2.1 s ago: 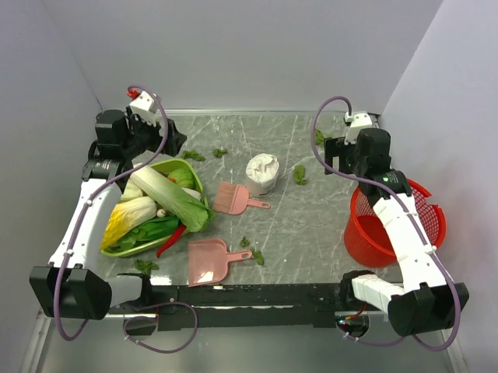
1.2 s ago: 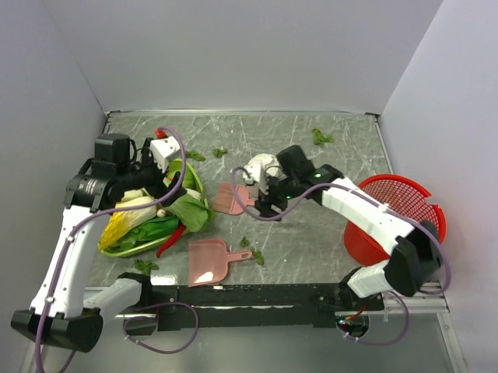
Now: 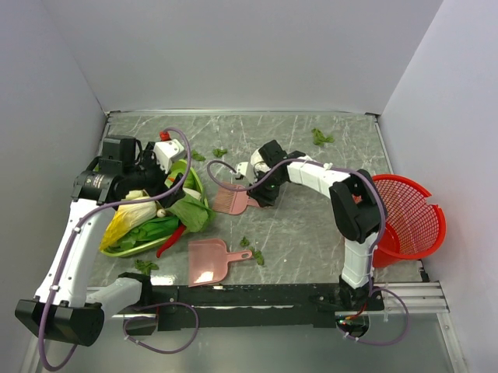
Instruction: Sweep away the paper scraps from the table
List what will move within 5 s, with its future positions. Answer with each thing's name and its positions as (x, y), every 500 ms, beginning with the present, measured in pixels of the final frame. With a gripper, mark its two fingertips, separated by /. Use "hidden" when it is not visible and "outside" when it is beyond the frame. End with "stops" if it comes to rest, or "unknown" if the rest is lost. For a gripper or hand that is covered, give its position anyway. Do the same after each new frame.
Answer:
pink hand brush: (236, 199) (236, 199) (234, 190) (238, 164) (242, 158) (240, 164) (236, 173) (236, 179) stops
robot's left gripper: (167, 173)/(185, 194) (168, 172)/(186, 193) (176, 164)/(192, 188) (176, 119)/(194, 151) (233, 148)/(231, 181) (238, 162)/(235, 179) (236, 180)/(236, 182) (233, 178)/(233, 180) stops
robot's right gripper: (260, 207)/(262, 195) (260, 208)/(261, 201) (262, 206)/(263, 202) (268, 177)/(270, 174) (264, 182)/(265, 180) (263, 183)/(264, 181) (272, 178)/(276, 165) (268, 180)/(271, 164) (256, 174)/(256, 163) (255, 172)/(255, 165) (253, 169)/(253, 166)

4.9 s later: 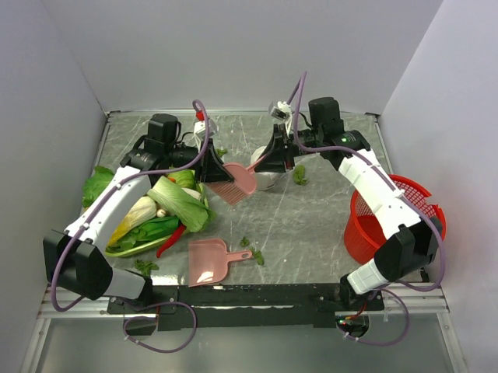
pink hand brush: (238, 181) (239, 182) (266, 170) (299, 166) (304, 164) (306, 162) stops
pink dustpan: (213, 261) (213, 261) (213, 261) (213, 261) (213, 261) (215, 262) (218, 246) (229, 237) (235, 226) (240, 219) (245, 212)
robot's left gripper: (234, 178)/(234, 179) (233, 178)/(233, 180) (232, 191)/(233, 207) (243, 236)/(239, 247) (244, 258)/(242, 263) (248, 256)/(247, 258) (247, 259)/(247, 259) (256, 255)/(256, 255) (242, 249)/(242, 249) (245, 242)/(245, 242) (259, 230)/(250, 236)
robot's right gripper: (254, 170)/(254, 166) (252, 169)/(252, 168) (300, 156)/(301, 156) (315, 162)/(316, 161) (320, 161)/(321, 160) (324, 161)/(325, 160) (324, 161)/(325, 161) (324, 164)/(325, 164) (324, 163)/(325, 163) stops

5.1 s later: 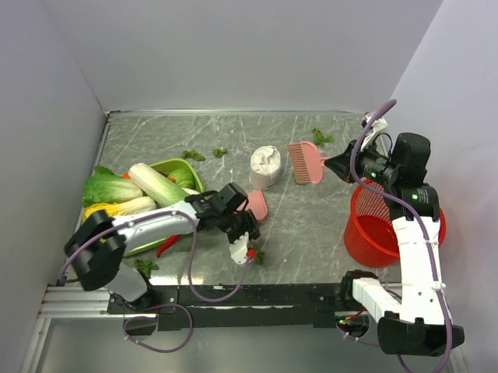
pink hand brush: (310, 162) (311, 157) (312, 152) (316, 153) stops
pink dustpan: (246, 211) (246, 212) (246, 212) (246, 212) (246, 212) (246, 212) (248, 209) (250, 209) (255, 207) (260, 207) (263, 209)
robot's left gripper: (260, 227)/(251, 234) (253, 195)/(255, 207) (258, 210)/(265, 218) (266, 220)/(272, 227) (267, 208)/(272, 217) (268, 215)/(270, 218) (267, 215)/(270, 220) (265, 218)/(267, 221) (266, 223)/(266, 223) (266, 221)/(265, 230) (246, 204)/(253, 222)
robot's right gripper: (326, 161)/(327, 160) (328, 154)/(329, 153) (328, 149)/(329, 149) (332, 153)/(334, 152) stops

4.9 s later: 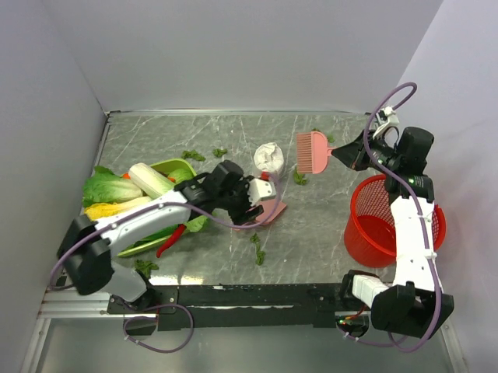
pink hand brush: (316, 152) (318, 149) (320, 149) (321, 149) (322, 144) (280, 184) (228, 247) (187, 265) (167, 259) (150, 258) (142, 260)
pink dustpan: (263, 209) (263, 209) (263, 209) (265, 211) (260, 189) (209, 131) (137, 91) (83, 87) (79, 92) (86, 94) (86, 95)
robot's left gripper: (250, 203)/(255, 220) (237, 215)/(249, 230) (239, 221)/(248, 230) (241, 224)/(246, 229) (232, 213)/(236, 219) (189, 152)/(196, 157) (128, 129)/(138, 132) (88, 133)/(99, 134) (86, 137)/(98, 137) (93, 139)/(103, 140) (93, 140)/(104, 141)
robot's right gripper: (333, 151)/(334, 151) (335, 147)/(336, 147) (336, 147)/(337, 147) (337, 147)/(338, 147) (338, 146)/(339, 145) (290, 171)/(290, 170) (241, 234)/(241, 232) (188, 259)/(188, 258) (171, 254)/(171, 252) (155, 253)/(155, 251) (146, 256)/(146, 254)

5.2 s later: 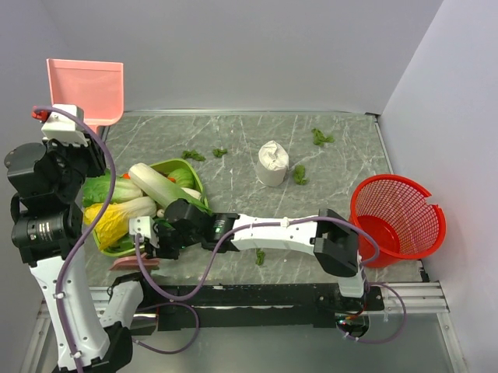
pink hand brush: (140, 261) (159, 266) (215, 250) (200, 257) (203, 253) (238, 247) (256, 253) (273, 229) (291, 207) (308, 200) (303, 211)
pink dustpan: (86, 96) (97, 99) (108, 102) (114, 100) (119, 96) (125, 101) (140, 113) (188, 125) (232, 167) (247, 229) (249, 232)
crumpled green paper scrap: (146, 267) hidden (205, 261) (206, 263) (216, 259) (240, 245) (259, 227) hidden (279, 220) stops
small green paper scrap: hidden hidden hidden (255, 239) (255, 239) (256, 237) (258, 232) hidden hidden (290, 217) (284, 216)
narrow green paper scrap: (259, 256) (259, 256) (259, 256) (259, 256) (259, 256) (259, 256) hidden hidden (289, 235) (289, 235) (284, 234)
robot's left gripper: (93, 141)/(104, 142) (101, 144)/(111, 145) (110, 145)/(119, 146) (114, 142)/(123, 144) (116, 138)/(125, 140) (117, 141)/(126, 143) (126, 155)/(134, 158) (164, 156)/(170, 162) (199, 182)/(201, 189) (219, 226)/(218, 233) (215, 227)/(216, 233)
robot's right gripper: (146, 256)/(146, 255) (166, 262)/(166, 260) (231, 242)/(230, 241) (207, 252)/(207, 251) (199, 249)/(199, 247) (258, 222)/(259, 221) (264, 251)/(264, 250) (283, 216)/(284, 215) (302, 199)/(302, 198) (315, 193)/(316, 193) (313, 205)/(314, 205)

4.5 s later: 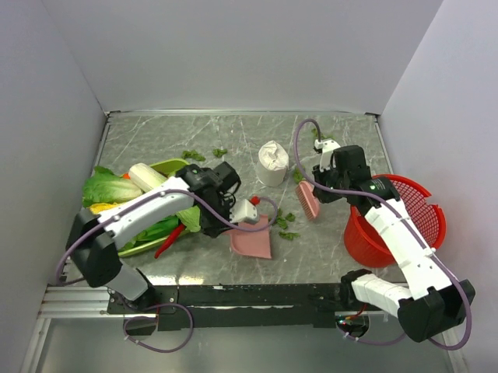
pink hand brush: (310, 199) (302, 213) (297, 214) (300, 201) (324, 171) hidden (308, 190) (305, 190) (296, 203) stops
pink dustpan: (248, 235) (249, 232) (252, 229) (256, 226) (258, 225) (258, 225) (257, 225) (257, 227) (262, 221) (255, 221) (243, 227)
crumpled green paper scrap: (281, 220) (278, 219) hidden hidden hidden hidden (260, 221) (257, 223) (258, 220) hidden (236, 225)
narrow green paper scrap: (289, 235) (284, 234) (279, 234) (277, 233) (279, 230) (279, 230) (278, 230) (278, 230) (282, 224) (275, 224) (262, 231)
leaf-shaped green paper scrap: (300, 175) (300, 175) (300, 175) (300, 175) (300, 175) (299, 177) (295, 190) (282, 207) (280, 210) stops
robot's left gripper: (216, 230)/(215, 237) (216, 228)/(217, 234) (225, 226)/(226, 233) (227, 230)/(229, 236) (228, 229)/(230, 235) (223, 231)/(226, 241) (223, 233)/(225, 237) (222, 234)/(224, 239) (228, 227)/(230, 232) (222, 226)/(223, 231) (203, 231)/(204, 237)
robot's right gripper: (315, 193)/(316, 193) (312, 206)/(313, 206) (289, 209)/(290, 208) (309, 191)/(311, 190) (324, 164)/(325, 163) (315, 163)/(316, 161) (304, 195)/(305, 193) (307, 184)/(308, 183) (299, 197)/(300, 197) (299, 196)/(300, 196) (304, 195)/(305, 195)

